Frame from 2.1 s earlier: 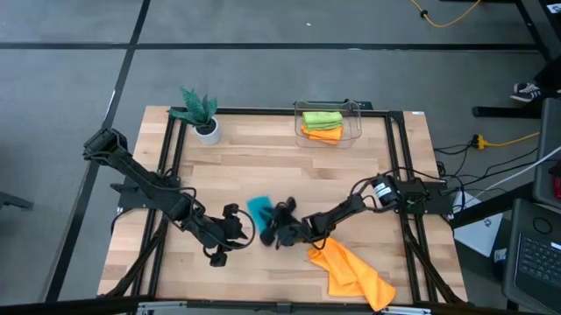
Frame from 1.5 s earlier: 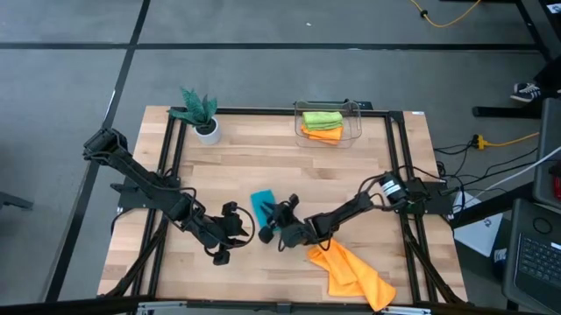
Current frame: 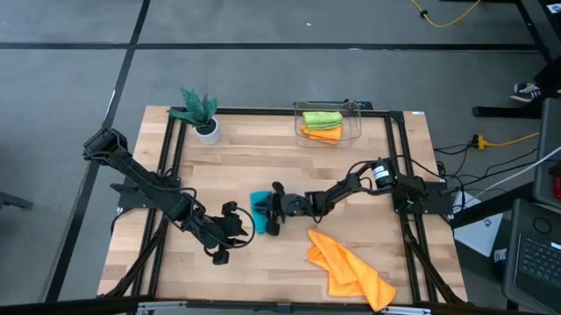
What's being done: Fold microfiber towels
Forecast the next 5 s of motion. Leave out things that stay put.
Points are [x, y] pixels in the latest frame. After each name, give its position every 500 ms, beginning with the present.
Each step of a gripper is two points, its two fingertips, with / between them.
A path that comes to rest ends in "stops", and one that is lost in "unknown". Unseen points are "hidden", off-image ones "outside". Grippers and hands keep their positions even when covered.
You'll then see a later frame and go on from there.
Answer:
teal microfiber towel: [261, 212] [260, 221] [259, 226] [259, 227] [259, 227] [259, 227] [259, 227] [259, 226] [262, 220] [280, 192] [306, 135]
robot's left gripper: [248, 236]/[247, 242] [249, 234]/[248, 241] [249, 234]/[248, 241] [249, 233]/[248, 240] [245, 222]/[246, 227] [245, 219]/[247, 224] [249, 220]/[251, 225] [250, 221]/[251, 226] [253, 223]/[255, 228] [248, 223]/[249, 228] [248, 223]/[249, 227]
robot's right gripper: [255, 210]/[256, 206] [252, 215]/[255, 211] [262, 221]/[263, 216] [271, 226]/[271, 222] [270, 243]/[266, 230] [271, 234]/[263, 223] [266, 230]/[257, 221] [264, 230]/[256, 222] [260, 226]/[260, 225] [279, 198]/[279, 196] [314, 129]/[314, 128]

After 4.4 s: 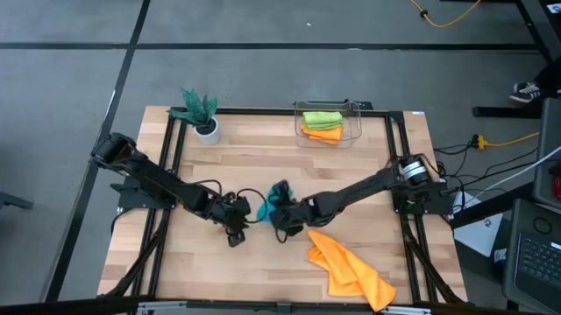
teal microfiber towel: [274, 203] [301, 147] [317, 116] [319, 123] stops
robot's right gripper: [272, 205]/[271, 204] [308, 141]/[308, 140] [327, 112]/[327, 111] [320, 123]/[323, 118] [317, 123]/[322, 113] [320, 116]/[329, 111] [318, 128]/[327, 124] [319, 129]/[327, 125] [328, 128]/[336, 120] [332, 172]/[336, 161] [331, 227]/[333, 215]

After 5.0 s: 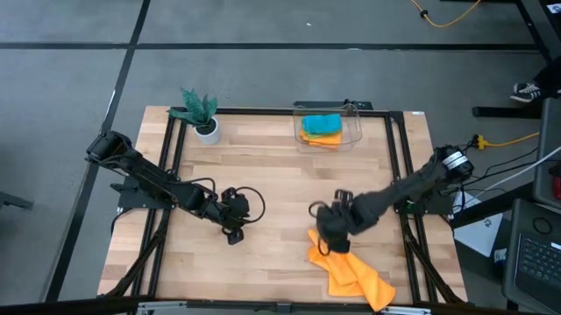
orange microfiber towel: [351, 271] [350, 271] [350, 271] [343, 265] [332, 256] [322, 246] [307, 240] [302, 237] [302, 237] [294, 226] [285, 213]
robot's left gripper: [250, 217]/[251, 222] [250, 216]/[251, 221] [250, 216]/[251, 221] [251, 215]/[252, 220] [256, 217]/[257, 222] [275, 219]/[274, 224] [275, 212]/[274, 221] [281, 209]/[282, 219] [284, 213]/[284, 215] [266, 215]/[266, 215] [239, 191]/[239, 191]
robot's right gripper: [331, 227]/[333, 215] [326, 240]/[329, 229] [315, 240]/[318, 230] [311, 235]/[312, 232] [302, 229]/[302, 228] [299, 211]/[299, 211] [297, 210]/[297, 210] [296, 212]/[296, 212] [297, 212]/[297, 212] [312, 207]/[312, 207] [313, 200]/[313, 200]

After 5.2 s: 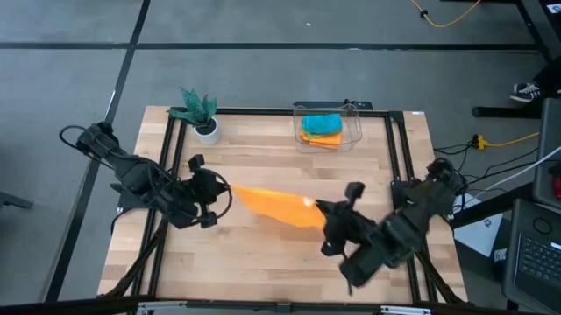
orange microfiber towel: [281, 207] [279, 202] [274, 211] [268, 235] [274, 223] [279, 212] [279, 218] [279, 221] [278, 221] [277, 222] [274, 223]
robot's left gripper: [231, 187]/[231, 187] [231, 179]/[231, 179] [226, 186]/[226, 186] [226, 222]/[226, 222] [225, 181]/[225, 181] [240, 178]/[240, 178] [243, 215]/[243, 215] [241, 231]/[242, 233] [247, 231]/[248, 239] [251, 224]/[252, 231] [249, 226]/[250, 234]
robot's right gripper: [317, 201]/[317, 200] [319, 200]/[319, 200] [317, 201]/[317, 201] [308, 223]/[308, 223] [305, 176]/[305, 176] [309, 170]/[309, 170] [308, 211]/[308, 211] [313, 228]/[313, 226] [321, 240]/[320, 233] [323, 213]/[326, 207] [269, 213]/[273, 208]

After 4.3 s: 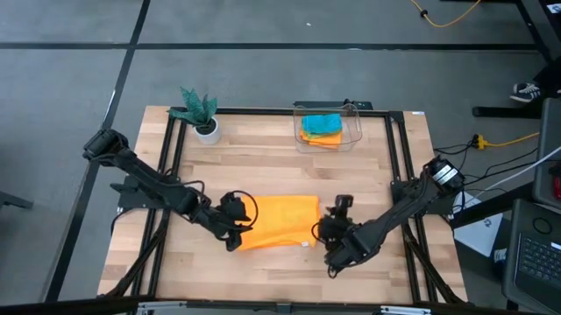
orange microfiber towel: [278, 221] [275, 223] [272, 224] [269, 225] [261, 228] [268, 223] [274, 224] stops
robot's left gripper: [251, 222]/[252, 229] [249, 226]/[249, 234] [249, 226]/[249, 233] [248, 226]/[249, 233] [244, 236]/[244, 243] [244, 236]/[244, 243] [246, 233]/[246, 240] [251, 218]/[252, 225] [252, 199]/[255, 206] [242, 176]/[245, 183] [242, 206]/[244, 214]
robot's right gripper: [325, 216]/[326, 209] [288, 218]/[291, 212] [266, 211]/[269, 209] [259, 229]/[259, 229] [258, 234]/[258, 234] [268, 225]/[268, 224] [271, 234]/[269, 232] [276, 255]/[273, 245] [269, 261]/[268, 252] [275, 270]/[274, 260] [283, 262]/[280, 252]

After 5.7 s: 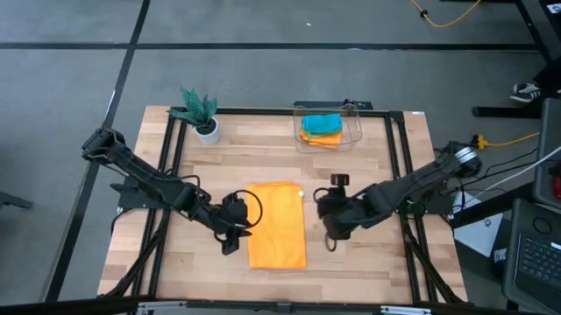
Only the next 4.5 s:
robot's left gripper: [251, 226]/[252, 234] [252, 207]/[254, 215] [245, 199]/[248, 206] [248, 192]/[250, 198] [246, 191]/[248, 197] [246, 190]/[249, 197] [246, 190]/[249, 197] [247, 181]/[250, 187] [253, 184]/[255, 190] [251, 186]/[254, 191]
robot's right gripper: [324, 207]/[324, 197] [305, 197]/[310, 191] [300, 190]/[305, 184] [297, 193]/[302, 187] [298, 191]/[299, 189] [288, 188]/[288, 188] [290, 182]/[290, 181] stops

